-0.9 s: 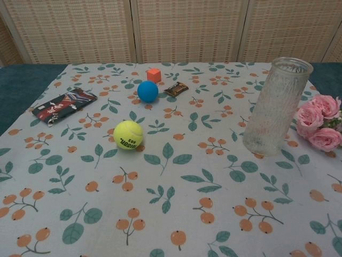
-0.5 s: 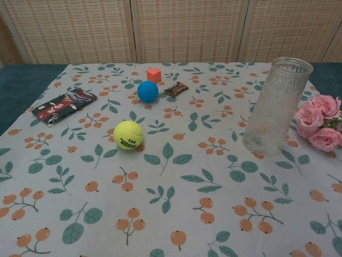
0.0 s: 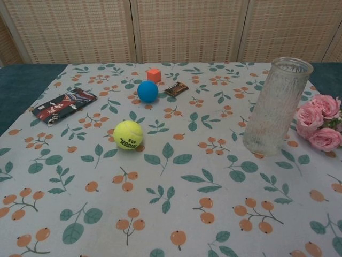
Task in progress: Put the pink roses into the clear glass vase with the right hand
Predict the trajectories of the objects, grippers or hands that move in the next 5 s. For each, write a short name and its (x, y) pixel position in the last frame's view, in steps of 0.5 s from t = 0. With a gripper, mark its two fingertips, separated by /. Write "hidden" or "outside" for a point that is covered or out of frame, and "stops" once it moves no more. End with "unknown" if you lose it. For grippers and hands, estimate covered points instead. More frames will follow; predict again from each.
bouquet of pink roses: (322, 123) (323, 129) (323, 112) (321, 57) (305, 28) (295, 15) (290, 21) (298, 31) (312, 33) (306, 33) (304, 34)
clear glass vase: (277, 107) (277, 107) (276, 107) (275, 107) (277, 107) (277, 107) (277, 107) (279, 107) (285, 106) (277, 107) (277, 107)
black robot gripper: outside outside outside outside outside outside (313, 10)/(306, 4) (320, 31)/(313, 24) (326, 58)/(320, 49) (319, 59)/(314, 50) outside

